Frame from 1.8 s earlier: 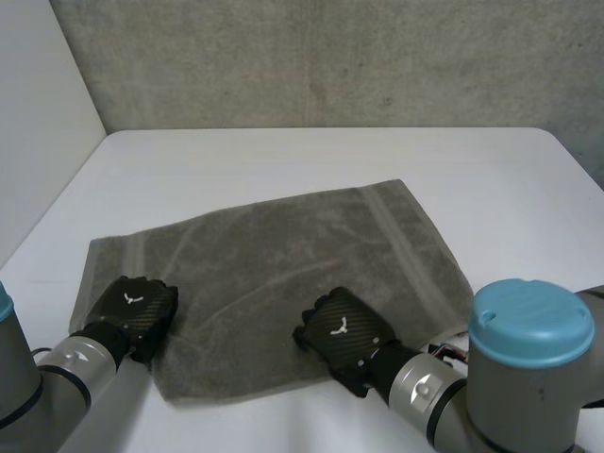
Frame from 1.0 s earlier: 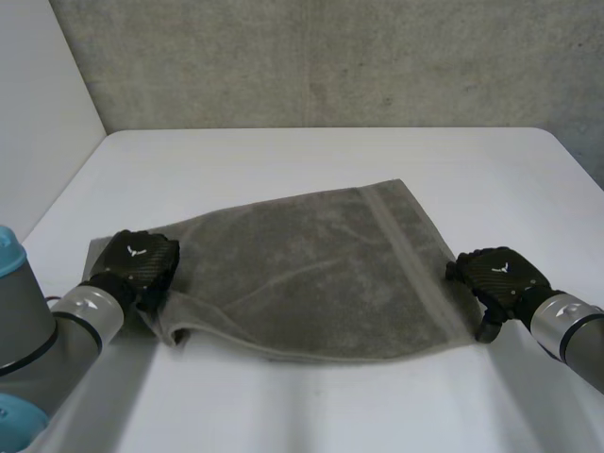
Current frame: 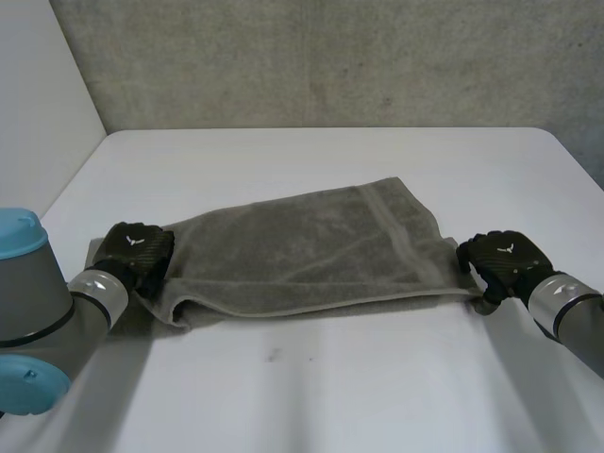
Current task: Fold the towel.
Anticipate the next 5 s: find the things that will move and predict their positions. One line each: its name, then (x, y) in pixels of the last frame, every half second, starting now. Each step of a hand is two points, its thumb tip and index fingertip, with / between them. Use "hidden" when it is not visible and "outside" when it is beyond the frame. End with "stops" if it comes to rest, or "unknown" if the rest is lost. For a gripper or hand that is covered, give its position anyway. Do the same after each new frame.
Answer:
grey towel: (284, 258) (278, 259) (273, 261) (270, 262) (275, 260) (280, 258) (284, 257) (284, 257) (286, 252) (295, 228) (304, 205)
left black-gloved robot hand: (147, 295)/(167, 251) (152, 296)/(174, 240) (165, 313)/(192, 242) (214, 389)/(253, 299) (192, 344)/(221, 267) (169, 300)/(190, 235) (151, 264)/(166, 210) (177, 284)/(184, 233) (192, 291)/(194, 244) (159, 252)/(168, 208) (126, 213)/(142, 172)
right black-gloved robot hand: (484, 306)/(464, 268) (490, 282)/(473, 250) (494, 263)/(479, 237) (494, 265)/(479, 240) (494, 267)/(479, 242) (493, 269)/(478, 244) (492, 271)/(478, 246) (491, 277)/(476, 252) (497, 270)/(481, 245) (526, 212)/(508, 185) (556, 154)/(534, 125)

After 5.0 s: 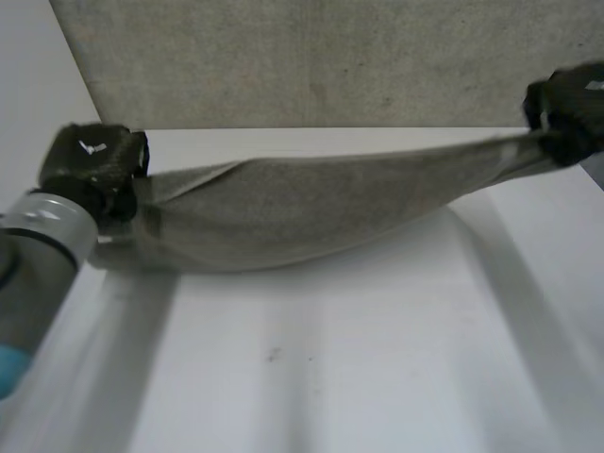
grey towel: (304, 205) (351, 267) (333, 90) (317, 176) (314, 210) (311, 211) (313, 214) (316, 220) (335, 226) (351, 268) (350, 250)
left black-gloved robot hand: (126, 213)/(142, 172) (144, 191)/(161, 164) (134, 56)/(148, 39) (179, 209)/(194, 185) (210, 274)/(229, 233) (233, 297)/(258, 237) (211, 277)/(224, 226) (175, 264)/(186, 219) (140, 299)/(165, 245) (157, 300)/(191, 253) (184, 245)/(206, 208)
right black-gloved robot hand: (556, 154)/(534, 125) (541, 140)/(514, 114) outside (474, 244)/(453, 218) (474, 257)/(452, 229) (474, 272)/(450, 243) (474, 273)/(450, 243) (485, 266)/(460, 235) (554, 267)/(523, 233) (575, 260)/(538, 229) (518, 218)/(494, 190)

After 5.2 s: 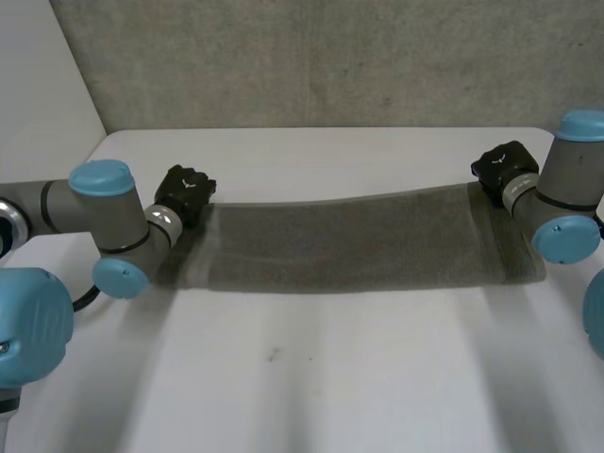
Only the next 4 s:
grey towel: (350, 243) (347, 247) (347, 247) (372, 252) (396, 256) (374, 256) (344, 256) (330, 257) (319, 259)
left black-gloved robot hand: (195, 223)/(212, 191) (197, 231)/(225, 174) (185, 231)/(209, 148) (182, 244)/(205, 159) (179, 257)/(202, 169) (177, 262)/(201, 173) (177, 256)/(199, 164) (175, 246)/(196, 152) (174, 238)/(193, 143)
right black-gloved robot hand: (495, 202)/(477, 174) (494, 210)/(467, 156) (522, 214)/(492, 145) (543, 203)/(517, 148) (564, 191)/(542, 152) (396, 251)/(369, 218) (276, 295)/(244, 263) (272, 297)/(239, 266) (270, 298)/(235, 269)

